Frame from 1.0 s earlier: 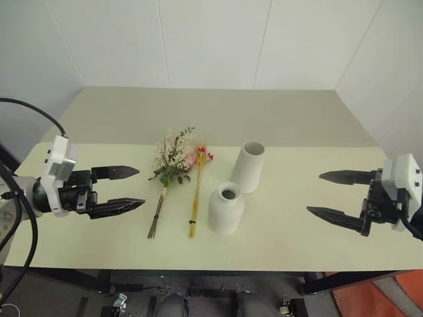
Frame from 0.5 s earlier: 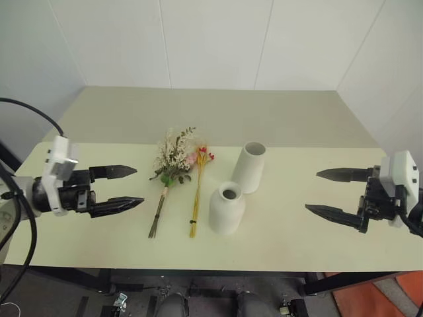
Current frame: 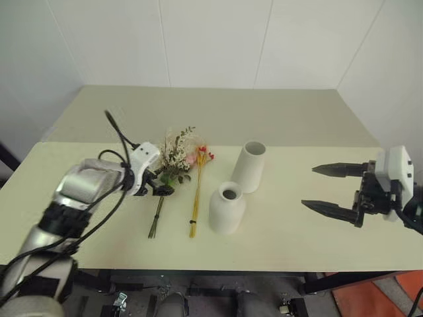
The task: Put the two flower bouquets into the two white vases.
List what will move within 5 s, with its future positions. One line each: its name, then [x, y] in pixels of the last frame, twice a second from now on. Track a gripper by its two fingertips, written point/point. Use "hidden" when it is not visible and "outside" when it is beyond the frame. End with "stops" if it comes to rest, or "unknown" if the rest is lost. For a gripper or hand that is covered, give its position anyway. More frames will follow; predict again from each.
pink rose and cream bouquet: [172, 168] [177, 162] [178, 65] [256, 34] [288, 50] [293, 96] [304, 110] stops
yellow-stemmed red flower bouquet: [200, 181] [202, 182] [208, 181] [202, 182] [202, 182] [202, 182] [202, 182] [198, 179] [192, 175] [215, 97] [260, 78]
left gripper: [165, 170]/[174, 191] [159, 177]/[163, 182] [178, 109]/[184, 110] [262, 61]/[267, 63] [281, 90]/[286, 92] [243, 114]/[260, 128] [205, 160]/[222, 172] [197, 172]/[209, 179] [190, 173]/[194, 176] [214, 110]/[217, 113] [263, 86]/[266, 89]
right gripper: [312, 170]/[301, 201] [312, 172]/[301, 203] [311, 170]/[299, 201] [311, 174]/[297, 205] [317, 174]/[301, 205] [321, 173]/[303, 203] [314, 172]/[300, 203] [313, 172]/[299, 203] [315, 170]/[301, 201] [315, 175]/[305, 208] [318, 182]/[314, 218]

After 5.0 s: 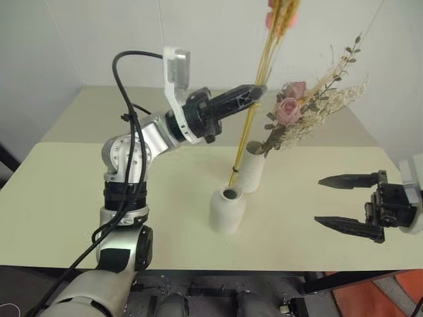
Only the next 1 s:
yellow-stemmed red flower bouquet: [260, 78] [272, 94] [241, 138]
left gripper: [263, 86]/[266, 89] [254, 131]/[260, 136] [182, 167]/[184, 192]

